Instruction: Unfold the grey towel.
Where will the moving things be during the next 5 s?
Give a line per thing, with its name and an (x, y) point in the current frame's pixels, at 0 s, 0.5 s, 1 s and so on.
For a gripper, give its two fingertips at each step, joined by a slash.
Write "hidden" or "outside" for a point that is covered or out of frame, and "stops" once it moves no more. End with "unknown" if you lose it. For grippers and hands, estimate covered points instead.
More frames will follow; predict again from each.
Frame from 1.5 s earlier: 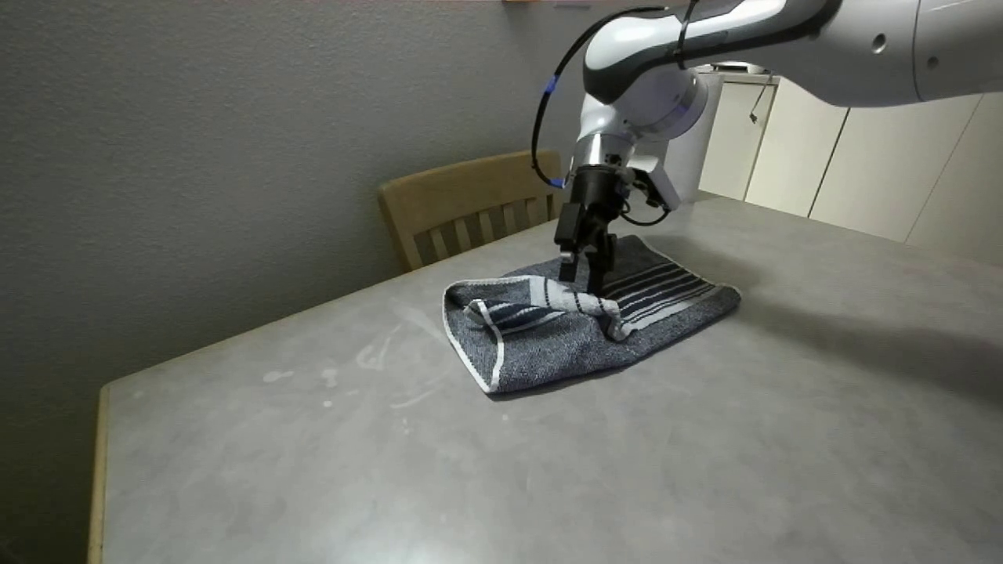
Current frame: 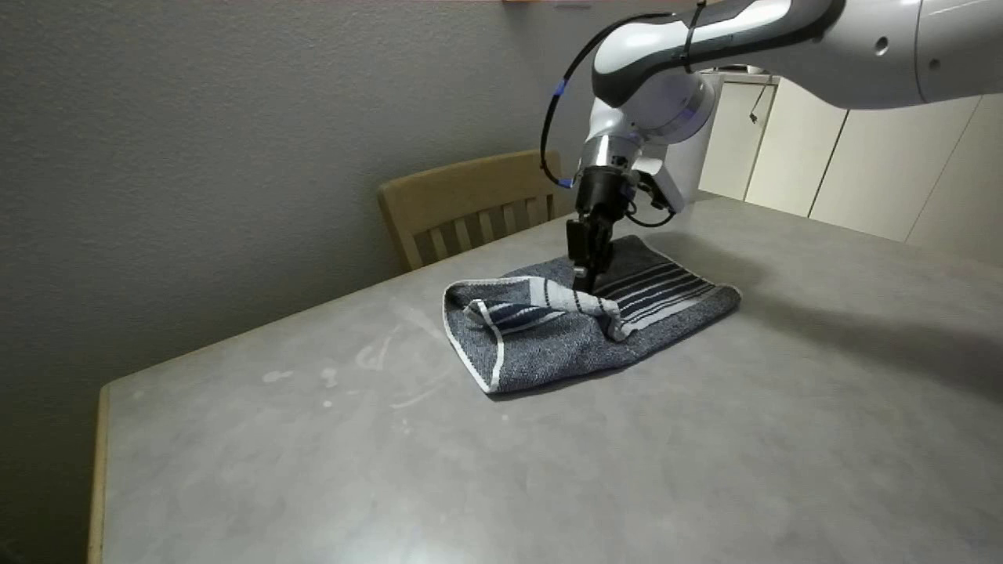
gripper: (585, 300)/(580, 298) (584, 298)/(584, 298) (584, 298)/(582, 298) (591, 301)/(576, 294) (588, 302)/(567, 288) (584, 304)/(565, 289) (581, 305)/(573, 299) (581, 305)/(580, 304) (570, 294)/(569, 293) (544, 271)/(544, 270) (552, 276)/(551, 275)

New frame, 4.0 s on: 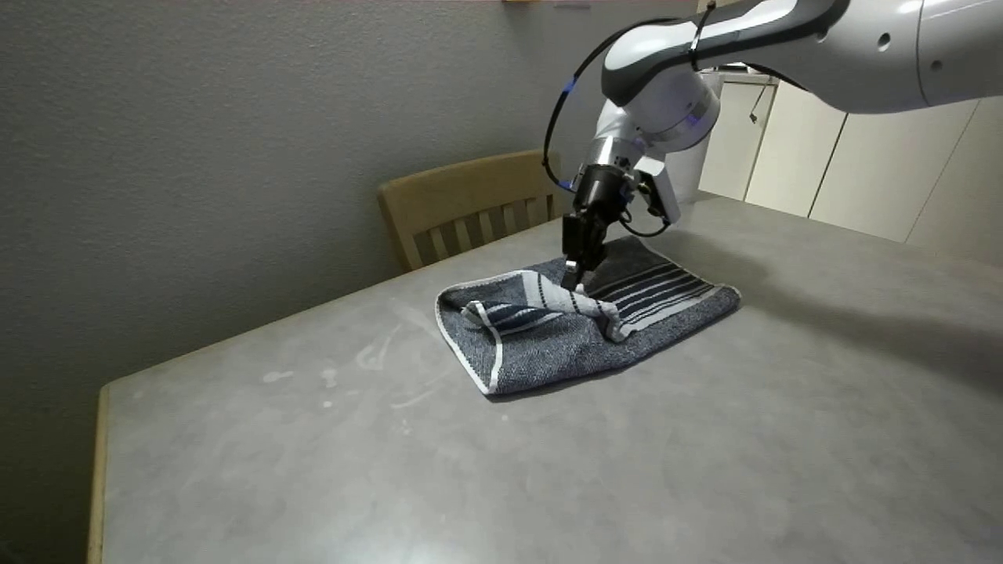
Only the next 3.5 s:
grey striped towel: (581, 315) (581, 314) (580, 314) (576, 316) (566, 323) (555, 330) (555, 327) (560, 323)
gripper: (570, 294)/(569, 293) (544, 271)/(544, 270) (552, 276)/(551, 275) (512, 302)/(512, 302) (500, 358)/(500, 358) (474, 405)/(474, 405) (461, 401)/(445, 403) (501, 333)/(484, 349)

